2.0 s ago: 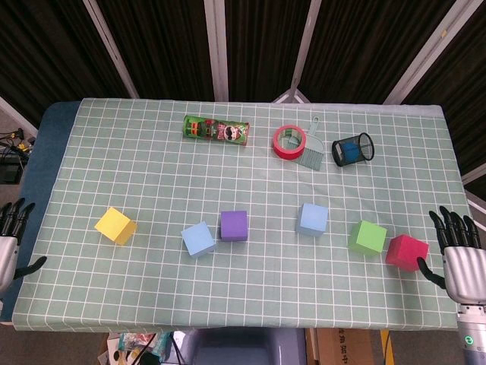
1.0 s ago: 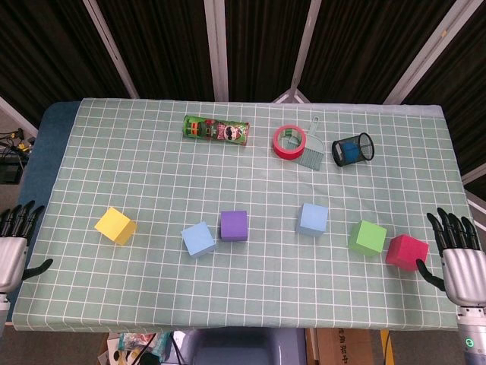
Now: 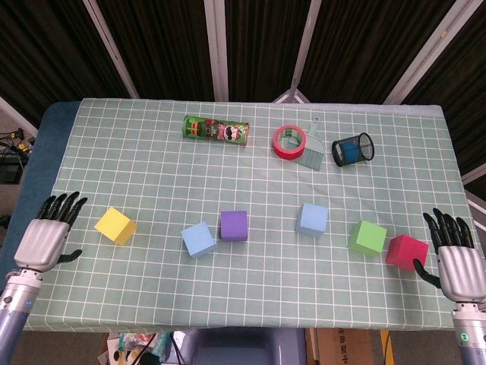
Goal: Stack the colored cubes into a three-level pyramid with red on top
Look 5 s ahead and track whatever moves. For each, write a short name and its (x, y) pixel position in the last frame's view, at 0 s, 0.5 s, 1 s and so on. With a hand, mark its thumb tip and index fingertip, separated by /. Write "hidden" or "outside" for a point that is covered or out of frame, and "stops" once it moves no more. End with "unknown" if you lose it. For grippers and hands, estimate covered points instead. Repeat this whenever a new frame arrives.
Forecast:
light blue cube: (198, 240) (198, 240) (198, 240) (198, 240) (199, 240) (201, 232) (199, 227) (196, 225) (200, 224) (207, 227) (210, 226)
left robot hand: (81, 251)/(87, 198) (131, 238)/(140, 187) (168, 253)/(179, 202) (189, 260)/(202, 211) (199, 258)/(211, 210) (203, 247)/(215, 200) (200, 242)/(210, 195) (193, 240)/(203, 193) (199, 238)/(209, 194) (204, 240)/(216, 197) (208, 239)/(219, 195)

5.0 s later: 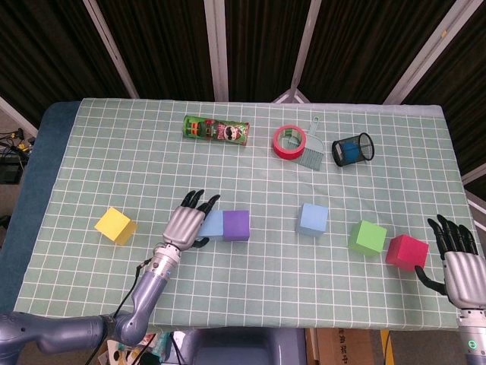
light blue cube: (210, 226) (214, 225) (220, 223) (221, 224) (222, 224) (223, 223) (221, 221) (225, 222) (227, 224) stops
purple cube: (236, 226) (241, 225) (246, 224) (248, 223) (248, 223) (249, 222) (249, 222) (252, 224) (253, 224) stops
left robot hand: (208, 239)/(219, 195) (213, 238)/(224, 195) (218, 236)/(230, 194) (220, 237)/(232, 195) (221, 237)/(232, 195) (221, 236)/(233, 194) (219, 234)/(232, 192) (223, 235)/(236, 193) (225, 236)/(237, 195) stops

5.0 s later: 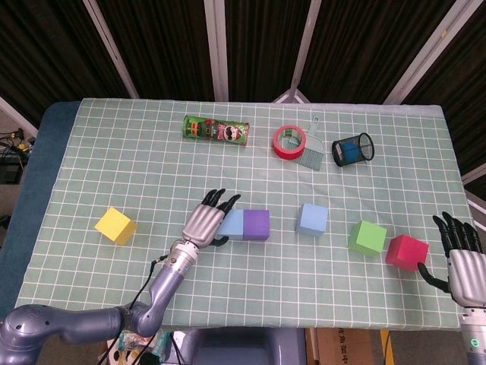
left robot hand: (228, 237)/(240, 195) (225, 242)/(239, 196) (214, 228)/(223, 177) (163, 214)/(160, 156) (127, 206)/(116, 147) (122, 201)/(108, 142) (118, 198)/(103, 139) (118, 198)/(102, 138) (120, 198)/(105, 139) (123, 199)/(108, 140) (125, 200)/(110, 141)
right robot hand: (419, 263)/(434, 216) (420, 264)/(434, 217) (421, 264)/(436, 217) (416, 263)/(429, 216) (385, 257)/(390, 210) (336, 246)/(333, 200) (313, 237)/(310, 194) (317, 225)/(316, 183) (317, 222)/(317, 181) (312, 225)/(313, 183) (308, 235)/(308, 192)

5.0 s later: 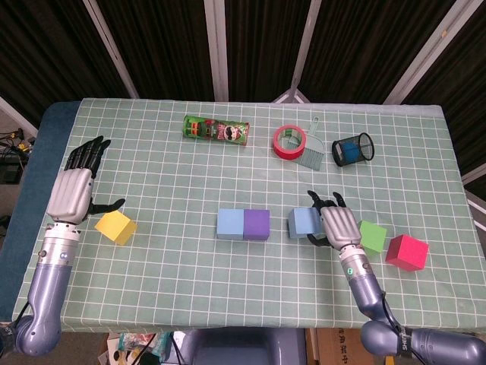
light blue cube: (305, 223) (297, 224) (290, 227) (290, 225) (289, 225) (287, 225) stops
left robot hand: (125, 200)/(110, 141) (122, 197)/(106, 138) (122, 196)/(106, 137) stops
right robot hand: (308, 235)/(308, 192) (299, 236)/(295, 193) (293, 238)/(289, 195) (291, 236)/(289, 194) (290, 237)/(289, 194) (288, 236)/(289, 193) (285, 237)/(285, 195) (283, 237)/(284, 195) (283, 237)/(284, 195) (284, 238)/(285, 196) (285, 244)/(284, 200)

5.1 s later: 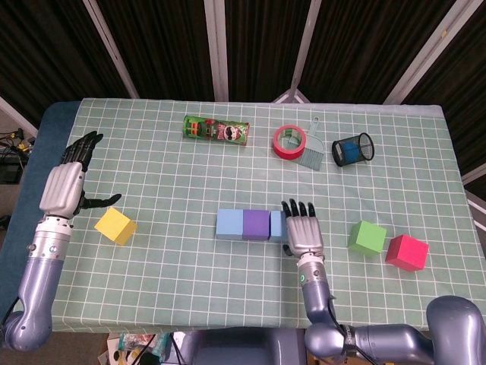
right robot hand: (285, 246)/(283, 202) (298, 245)/(297, 200) (305, 247)/(305, 203) (300, 252)/(299, 208) (297, 252)/(297, 208) (295, 253)/(293, 209) (293, 255)/(290, 211) (291, 256)/(288, 211) (291, 256)/(288, 211) (303, 252)/(301, 207) (339, 243)/(342, 196)

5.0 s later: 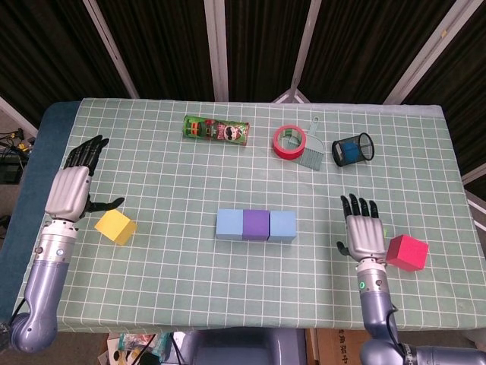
green cube: (368, 238) (368, 238) (368, 238) (366, 237) (360, 234) (339, 216) (312, 205) (275, 213) (279, 212) (273, 219) (271, 219)
left robot hand: (124, 198)/(108, 139) (122, 197)/(106, 138) (123, 197)/(107, 138) (123, 198)/(107, 139) (124, 198)/(108, 139) (122, 197)/(105, 138) (120, 195)/(102, 136) (118, 193)/(99, 134) stops
right robot hand: (339, 243)/(342, 196) (356, 246)/(363, 202) (364, 248)/(373, 205) (365, 248)/(375, 205) (360, 246)/(370, 202) (340, 229)/(345, 181) (313, 218)/(313, 169) (277, 227)/(270, 176) (279, 226)/(276, 175) (273, 232)/(273, 182) (271, 232)/(272, 182)

